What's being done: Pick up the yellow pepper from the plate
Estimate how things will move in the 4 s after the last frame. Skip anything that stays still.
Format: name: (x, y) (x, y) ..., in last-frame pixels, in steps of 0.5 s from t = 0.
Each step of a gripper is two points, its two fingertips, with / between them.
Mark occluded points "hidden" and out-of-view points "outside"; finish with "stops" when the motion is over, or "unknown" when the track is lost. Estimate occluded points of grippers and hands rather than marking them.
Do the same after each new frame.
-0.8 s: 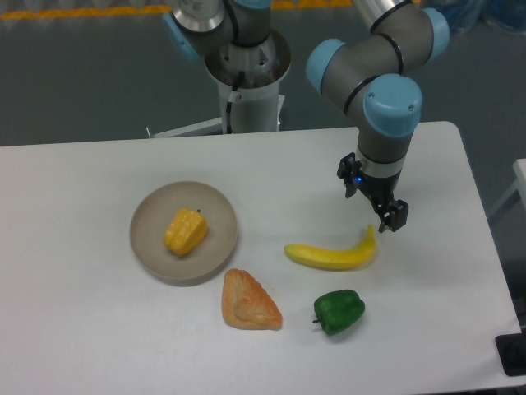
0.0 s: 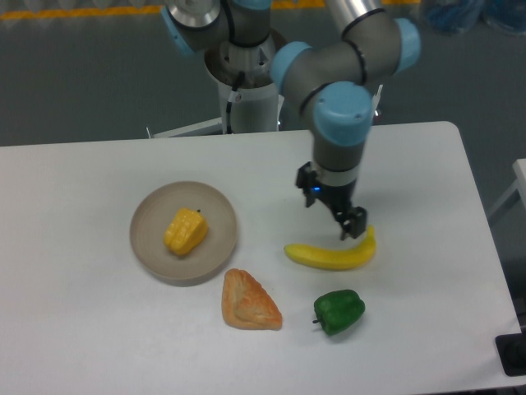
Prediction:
yellow bell pepper: (186, 231) (186, 231) (186, 231) (185, 232) (181, 234) (190, 238) (251, 235) (312, 225) (352, 215)
gripper: (346, 236)/(313, 206) (271, 229)/(239, 202) (219, 225)/(185, 201) (208, 227)/(170, 209) (199, 235)/(162, 218) (191, 235)/(183, 231) (257, 239)/(247, 236) (338, 226)/(329, 220) (365, 217)/(357, 209)

